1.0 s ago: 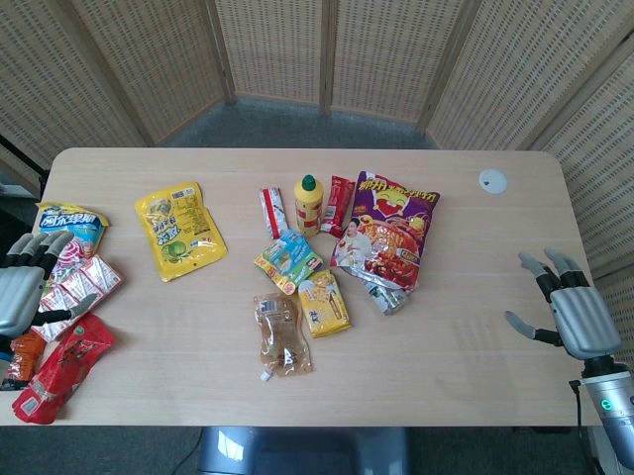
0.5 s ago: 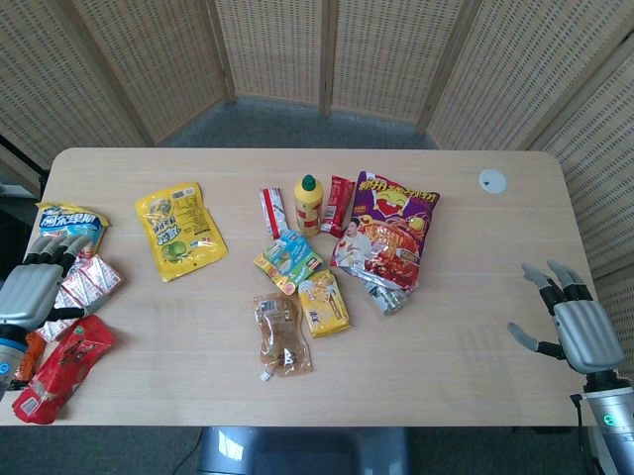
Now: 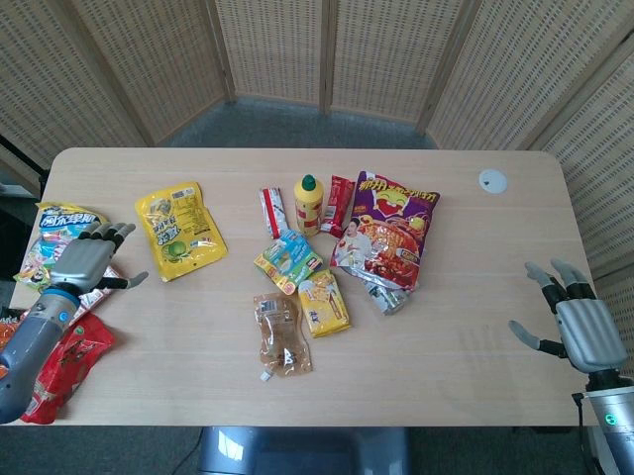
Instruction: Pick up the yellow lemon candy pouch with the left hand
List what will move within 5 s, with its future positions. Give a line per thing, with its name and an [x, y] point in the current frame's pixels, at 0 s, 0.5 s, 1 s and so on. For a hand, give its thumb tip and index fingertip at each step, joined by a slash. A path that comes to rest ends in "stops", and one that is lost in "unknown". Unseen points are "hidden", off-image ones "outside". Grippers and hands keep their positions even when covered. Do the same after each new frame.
yellow lemon candy pouch: [180, 231] [180, 231] [180, 231] [180, 231] [180, 231] [181, 230] [192, 235] [196, 238] stops
left robot hand: [147, 274]/[134, 226] [181, 258]/[170, 226] [198, 268]/[191, 241] [195, 284]/[182, 261] [190, 270]/[175, 248] [201, 276]/[186, 255] [233, 285]/[220, 264] [239, 270]/[230, 242] [215, 262]/[204, 235] [202, 273]/[190, 244] [210, 270]/[199, 239]
right robot hand: [510, 323]/[526, 263] [524, 320]/[545, 264] [532, 320]/[554, 264] [531, 320]/[553, 264] [532, 322]/[554, 266] [539, 324]/[562, 269] [543, 325]/[568, 269] stops

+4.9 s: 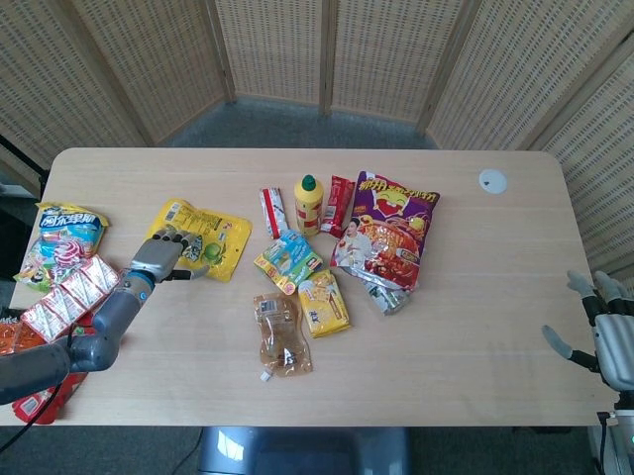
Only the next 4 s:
yellow lemon candy pouch: [196, 238] [200, 244] [209, 270] [213, 280] [212, 280] [211, 279] [201, 289] [190, 269] [153, 232]
left robot hand: [208, 267]/[197, 236] [217, 282]/[205, 251] [217, 299]/[214, 255] [198, 303]/[221, 253] [191, 306]/[225, 257] [195, 304]/[229, 257] [199, 301]/[216, 273] [186, 280]/[197, 254] [162, 248]/[152, 216]
right robot hand: [543, 327]/[568, 271] [551, 330]/[577, 275] [544, 327]/[569, 272] [547, 327]/[573, 271] [549, 326]/[575, 270] [554, 326]/[580, 272] [556, 327]/[582, 272] [549, 328]/[574, 272] [544, 331]/[567, 275]

